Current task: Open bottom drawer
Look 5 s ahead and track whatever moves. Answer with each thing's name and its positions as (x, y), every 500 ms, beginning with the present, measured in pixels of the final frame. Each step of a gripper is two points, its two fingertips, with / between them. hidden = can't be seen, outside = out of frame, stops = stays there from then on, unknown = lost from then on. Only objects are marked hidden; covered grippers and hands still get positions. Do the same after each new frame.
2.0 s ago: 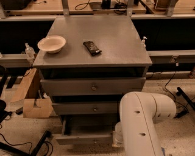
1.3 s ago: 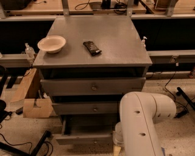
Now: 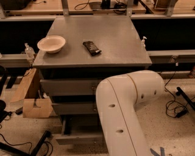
robot gripper: (117, 142)/(131, 140) (117, 139)/(130, 138) (117, 137)/(130, 137) (116, 137)/(128, 137) (114, 136)/(127, 137) (114, 132)/(125, 133) (114, 126)/(124, 128) (113, 124)/(123, 126) (112, 126)/(121, 129) (111, 129)/(119, 131) (111, 131)/(119, 133)

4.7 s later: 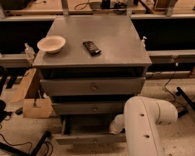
gray wooden drawer: (94, 128) (94, 128) (94, 129) (94, 129) (94, 129) (94, 129) (94, 129) (94, 133) (94, 136) stops
robot gripper: (110, 129)/(118, 132) (111, 132)/(120, 134) (112, 134)/(120, 135) (112, 134)/(120, 135) (112, 134)/(120, 135) (112, 134)/(120, 135) (112, 135)/(121, 136) (113, 140)/(123, 140) (113, 143)/(126, 144) (113, 142)/(125, 143) (112, 139)/(123, 140)

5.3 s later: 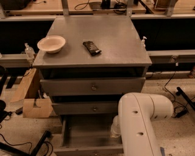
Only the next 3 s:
robot gripper: (112, 137)/(122, 138) (113, 141)/(122, 142) (114, 147)/(123, 148) stops

